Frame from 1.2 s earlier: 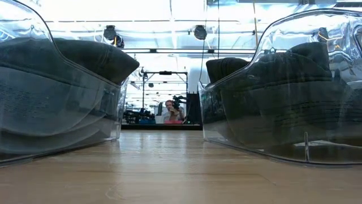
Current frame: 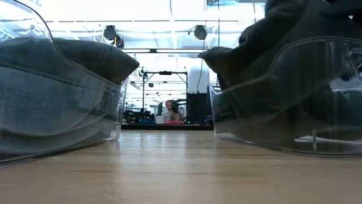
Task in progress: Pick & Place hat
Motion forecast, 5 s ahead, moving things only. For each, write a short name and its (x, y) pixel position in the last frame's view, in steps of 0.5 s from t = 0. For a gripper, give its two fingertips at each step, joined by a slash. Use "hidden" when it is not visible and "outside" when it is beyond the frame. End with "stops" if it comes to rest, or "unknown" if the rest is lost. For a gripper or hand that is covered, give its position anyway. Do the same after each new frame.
dark green cap: (291, 54) (291, 55) (291, 57) (296, 57) (298, 61) (302, 68) (305, 83) (304, 79) (303, 76) stops
clear plastic bin holding caps: (294, 101) (294, 101) (294, 101) (300, 103) stops
robot's left gripper: outside outside outside outside outside outside outside outside outside outside (90, 17)/outside
robot's right gripper: (321, 7)/(313, 23) outside/(295, 11) outside/(290, 4) outside/(288, 19) outside (302, 6)/(301, 28) (361, 64)/outside outside outside (302, 8)/(297, 17) (302, 25)/(295, 35)

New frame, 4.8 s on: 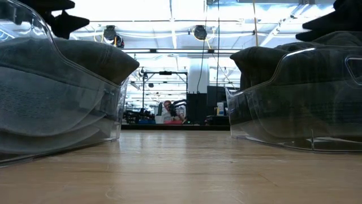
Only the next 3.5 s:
robot's left gripper: (93, 12)/outside (81, 8)/outside (80, 19)/outside (84, 35)/(69, 18) (90, 42)/(75, 26) (91, 44)/(77, 29) stops
robot's right gripper: (301, 28)/(296, 37) (293, 38)/(287, 47) (279, 54)/(275, 61) (285, 53)/(279, 61) (288, 48)/(282, 54) (275, 70)/(275, 70) (276, 75)/(276, 75) (279, 63)/(279, 63)

